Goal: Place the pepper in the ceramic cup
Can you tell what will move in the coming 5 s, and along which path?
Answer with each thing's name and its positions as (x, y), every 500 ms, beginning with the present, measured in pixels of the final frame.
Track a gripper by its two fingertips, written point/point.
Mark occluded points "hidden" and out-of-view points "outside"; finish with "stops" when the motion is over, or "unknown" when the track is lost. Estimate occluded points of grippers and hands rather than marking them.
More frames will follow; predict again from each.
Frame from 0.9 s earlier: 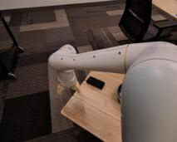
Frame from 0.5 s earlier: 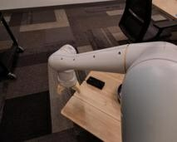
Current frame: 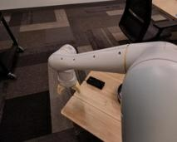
robot's right gripper: (62, 93)/(79, 91) (62, 93)/(79, 91) (62, 93)/(79, 91) (67, 92)/(84, 92) (89, 91)/(107, 94) (96, 93)/(114, 97) (114, 103)/(132, 103) (131, 115)/(148, 111) (142, 123)/(156, 112) (171, 125)/outside (168, 127)/outside

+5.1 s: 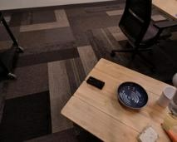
orange pepper: (171, 134) (171, 134) (171, 134) (171, 126) (173, 108) (175, 94) (175, 96) (175, 98) (171, 95) (170, 94) (170, 94)
white ceramic cup: (168, 97) (168, 97) (168, 97) (168, 97) (168, 97) (168, 97) (168, 97) (169, 98) (165, 96) (164, 96) (164, 96)
robot's right gripper: (167, 129)/outside (175, 140)/outside outside outside outside outside outside outside outside stops

